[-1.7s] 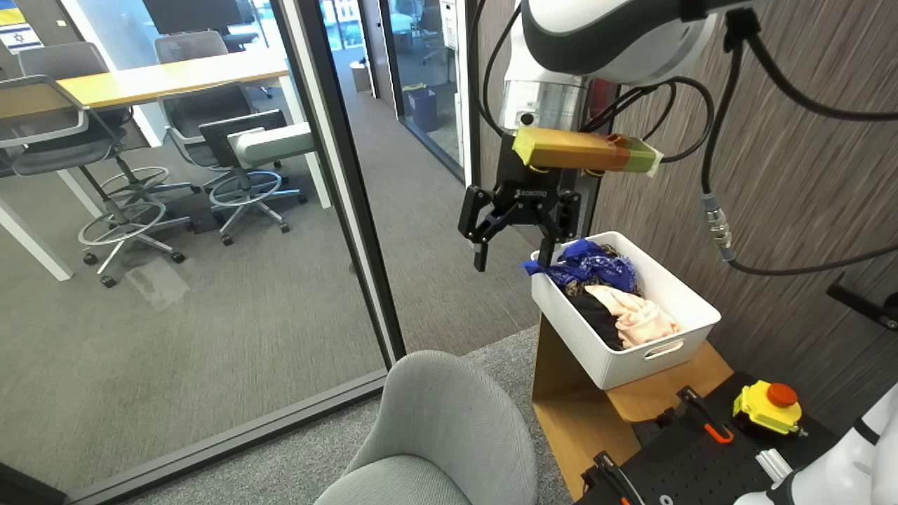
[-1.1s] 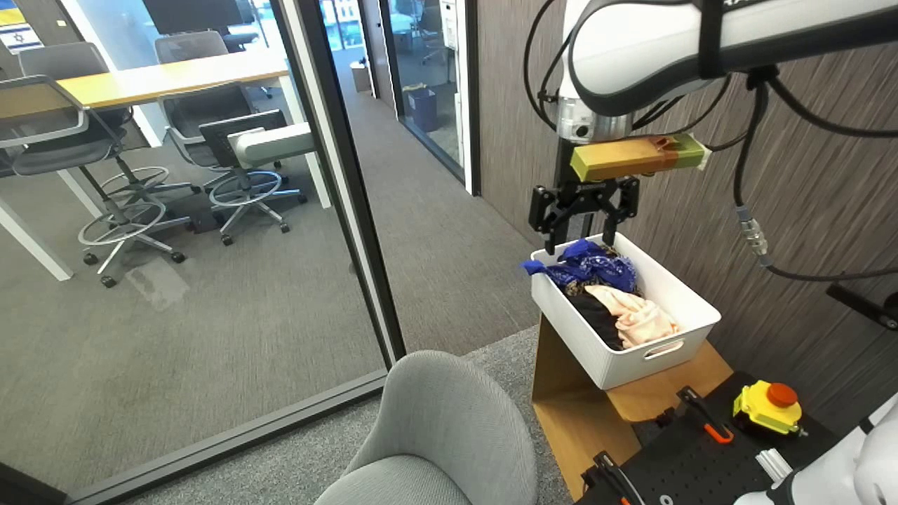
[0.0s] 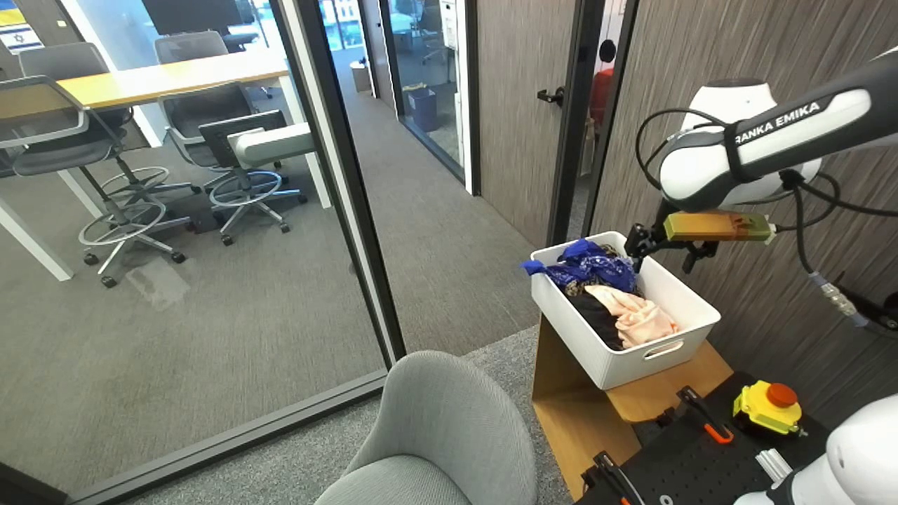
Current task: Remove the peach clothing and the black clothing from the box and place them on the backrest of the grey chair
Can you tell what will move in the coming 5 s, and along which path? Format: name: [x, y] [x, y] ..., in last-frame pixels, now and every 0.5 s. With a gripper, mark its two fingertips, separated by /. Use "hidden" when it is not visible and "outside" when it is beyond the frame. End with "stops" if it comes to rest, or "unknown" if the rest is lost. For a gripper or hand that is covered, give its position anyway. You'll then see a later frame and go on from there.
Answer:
peach clothing: [636, 317] [636, 317] [636, 317] [636, 317] [636, 317] [636, 317] [636, 317] [637, 318] [636, 318] [630, 316] [617, 302]
gripper: [684, 270]/[638, 270] [674, 302]/[631, 300] [670, 315]/[629, 310] [669, 329]/[629, 322] [671, 330]/[631, 323] [671, 330]/[631, 324] [662, 331]/[637, 327] [650, 330]/[647, 329] [649, 330]/[646, 329] [642, 309]/[639, 308] [621, 273]/[618, 272]

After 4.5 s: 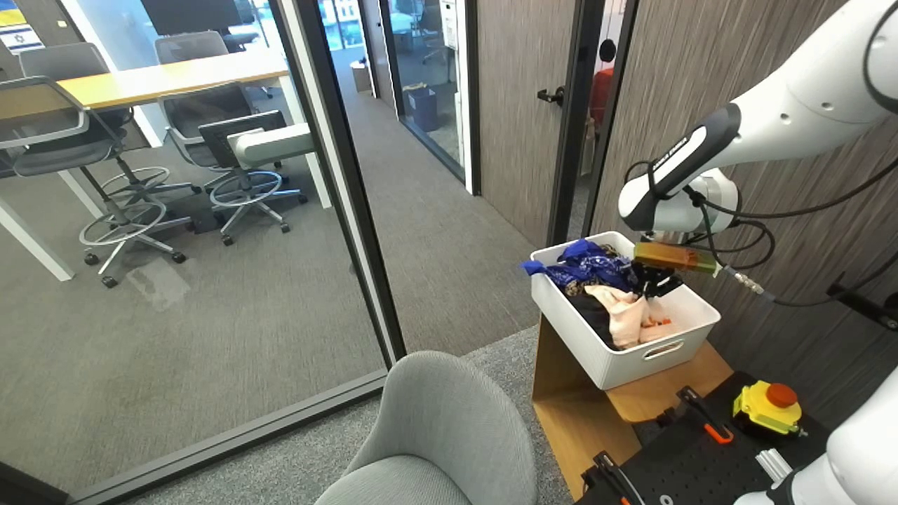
peach clothing: [630, 316] [615, 300] [579, 279] [520, 288] [508, 322] [488, 356] [496, 335] [505, 313] [510, 309] [509, 332] [500, 350]
gripper: [641, 307]/[638, 306] [619, 270]/[616, 270] [584, 235]/[580, 234] [536, 215]/[532, 215] [505, 260]/[501, 261] [492, 298]/[488, 299] [493, 281]/[490, 282] [506, 245]/[502, 246] [513, 245]/[509, 246] [512, 270]/[508, 271] [502, 302]/[498, 303]

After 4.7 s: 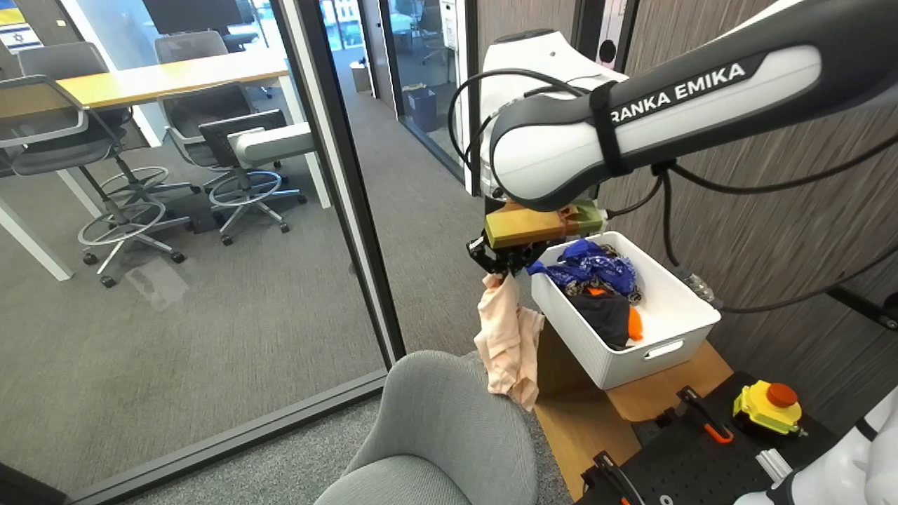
peach clothing: [508, 342] [493, 356] [478, 370] [463, 369] [469, 378] [483, 372] [494, 362] [497, 362] [498, 373] [486, 386] [481, 396]
gripper: [509, 284]/[505, 285] [493, 313]/[489, 314] [470, 314]/[465, 315] [452, 316]/[447, 317] [462, 325]/[458, 326] [487, 313]/[484, 314] [506, 296]/[502, 297] [508, 298]/[505, 299] [509, 324]/[506, 326] [491, 342]/[487, 344] [473, 342]/[469, 344]

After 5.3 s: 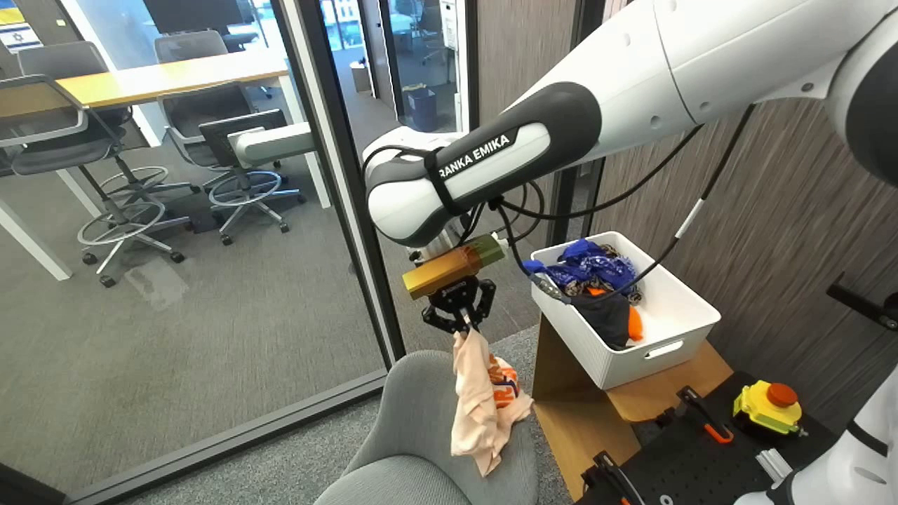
gripper: [481, 340]/[477, 342] [495, 332]/[491, 334] [502, 338]/[499, 339] [497, 342]/[494, 344] [490, 352]/[484, 355] [501, 342]/[472, 359] [519, 309]/[478, 331] [583, 248]/[536, 267] [635, 223]/[588, 231] [649, 242]/[605, 235] [636, 274]/[597, 263]

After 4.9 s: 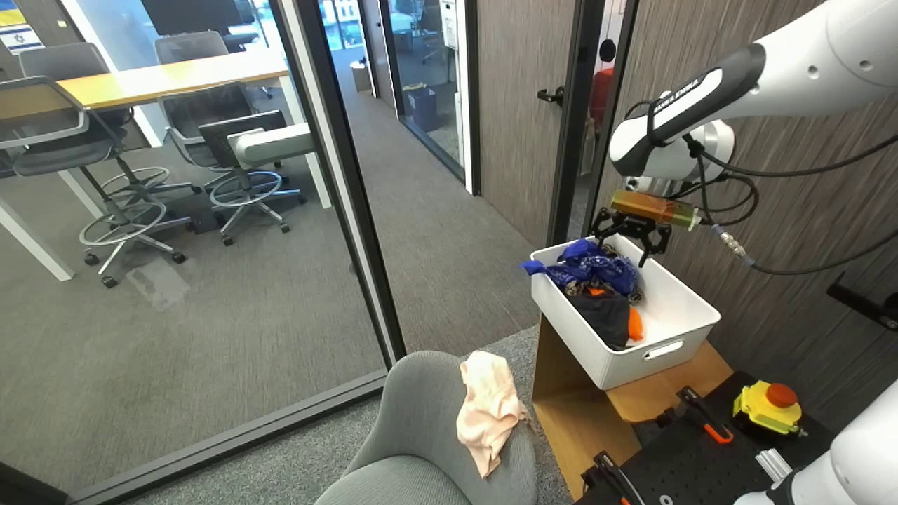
black clothing: [603, 318] [603, 318] [603, 318] [603, 318] [603, 318] [603, 318] [603, 319] [603, 320] [601, 318] [593, 303] [585, 289]
gripper: [640, 265]/[600, 254] [628, 301]/[591, 289] [627, 324]/[592, 312] [632, 323]/[598, 311] [631, 323]/[598, 311] [631, 323]/[597, 311] [630, 323]/[598, 312] [620, 321]/[604, 315] [613, 319]/[609, 317] [609, 307]/[604, 306] [594, 276]/[589, 274]

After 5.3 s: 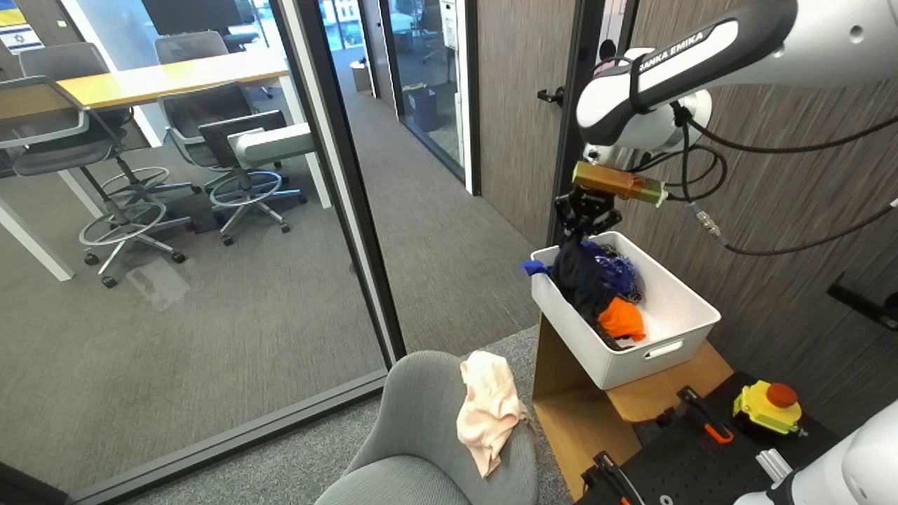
black clothing: [579, 279] [512, 270] [452, 278] [393, 336] [411, 349] [435, 358] [450, 363] [459, 360] [462, 359] [460, 375] [460, 380]
gripper: [576, 248]/[570, 246] [522, 218]/[515, 217] [455, 218]/[447, 217] [389, 268]/[381, 269] [385, 290]/[377, 291] [429, 298]/[422, 300] [459, 307]/[453, 309] [470, 297]/[465, 298] [484, 296]/[479, 297] [496, 321]/[491, 322] [501, 337]/[496, 339]

